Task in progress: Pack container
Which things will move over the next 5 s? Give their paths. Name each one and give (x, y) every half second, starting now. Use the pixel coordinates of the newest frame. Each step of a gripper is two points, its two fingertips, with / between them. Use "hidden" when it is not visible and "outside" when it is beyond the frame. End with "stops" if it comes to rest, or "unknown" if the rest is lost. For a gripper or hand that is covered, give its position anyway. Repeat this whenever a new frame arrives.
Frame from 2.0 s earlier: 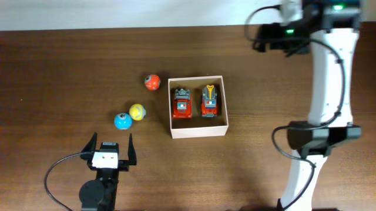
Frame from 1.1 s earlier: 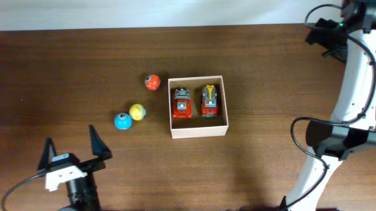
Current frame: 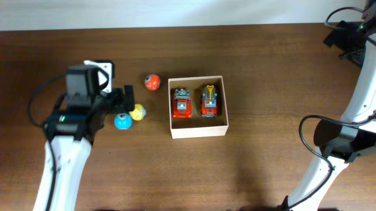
yellow ball: (137, 112) (137, 112) (137, 112) (137, 112) hidden hidden (144, 87) (175, 95) hidden (203, 112) (212, 118)
robot's left gripper: (100, 93)/(131, 92) (112, 107)/(139, 106) (120, 104)/(145, 109) (128, 101)/(150, 111) (134, 109)/(152, 118) (137, 110)/(148, 115) (143, 82)/(153, 86) (179, 93)/(187, 96) (197, 103)/(205, 111) (200, 107)/(208, 114) (212, 111)/(219, 119)

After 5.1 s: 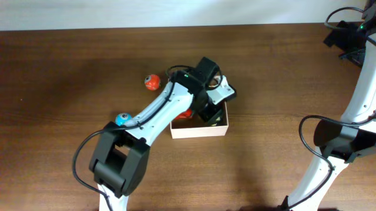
red ball: (152, 82) (152, 82) (152, 82) (152, 82) (152, 82) (152, 82) (151, 82) (152, 75) (159, 73) (178, 85) (190, 107)
robot's left gripper: (215, 113)/(222, 121) (213, 111)/(226, 125) (210, 100)/(226, 116) (152, 62)/(177, 71) (136, 62)/(162, 67) (139, 74)/(162, 79) (146, 81)/(158, 84) (146, 80)/(157, 82) (156, 71)/(166, 74) (177, 82)/(186, 87) (189, 107)/(198, 113)

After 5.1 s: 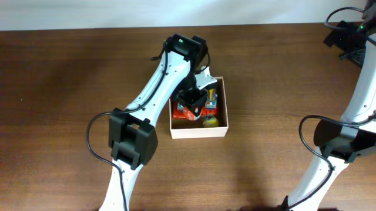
red ball: (192, 112) (201, 121) (194, 124) (195, 126) stops
blue ball: hidden (124, 121) (124, 121) (124, 121) (124, 121) (124, 121) (124, 121) (124, 121) (125, 121) (128, 121) (138, 109)
robot's left gripper: (190, 109)/(199, 115) (200, 117)/(208, 125) (196, 116)/(209, 127) (194, 114)/(207, 125) (147, 80)/(168, 89) (110, 94)/(136, 97) (114, 106)/(141, 107) (110, 119)/(136, 118) (113, 122)/(136, 121) (121, 120)/(131, 120) (132, 106)/(141, 105)

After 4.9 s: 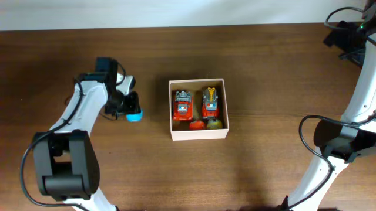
blue ball: (134, 114) (153, 92) (175, 107) (172, 111) (181, 116) (186, 121) hidden hidden hidden (181, 125) (181, 125)
robot's left gripper: (130, 113)/(140, 112) (151, 89)/(159, 91) (171, 101)/(179, 108) (169, 106)/(177, 112) (178, 110)/(186, 117) (182, 114)/(190, 122) (179, 111)/(193, 125) (175, 102)/(194, 120) (114, 70)/(143, 74) (83, 74)/(113, 72) (82, 75)/(113, 73)

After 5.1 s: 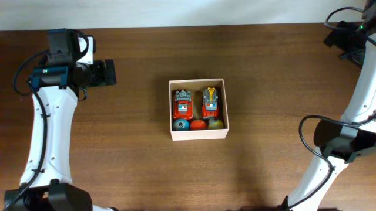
robot's left gripper: (81, 75)/(112, 73) (41, 59)/(83, 54) (62, 112)/(101, 108) (88, 131)/(121, 130) (90, 134)/(122, 134) stops
robot's right gripper: (331, 45)/(360, 64) (331, 45)/(360, 64) (331, 45)/(360, 64) (331, 45)/(360, 64) (331, 45)/(360, 64) (331, 45)/(360, 64) (331, 45)/(360, 64) (302, 41)/(332, 56) (220, 49)/(257, 48) (258, 30)/(304, 31) (280, 69)/(319, 69)

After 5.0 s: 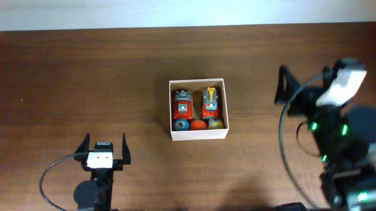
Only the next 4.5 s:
robot's right gripper: (280, 69)/(319, 69) (265, 113)/(299, 107) (263, 126)/(295, 120) (259, 128)/(289, 122) (256, 132)/(286, 126) (260, 130)/(291, 127) stops

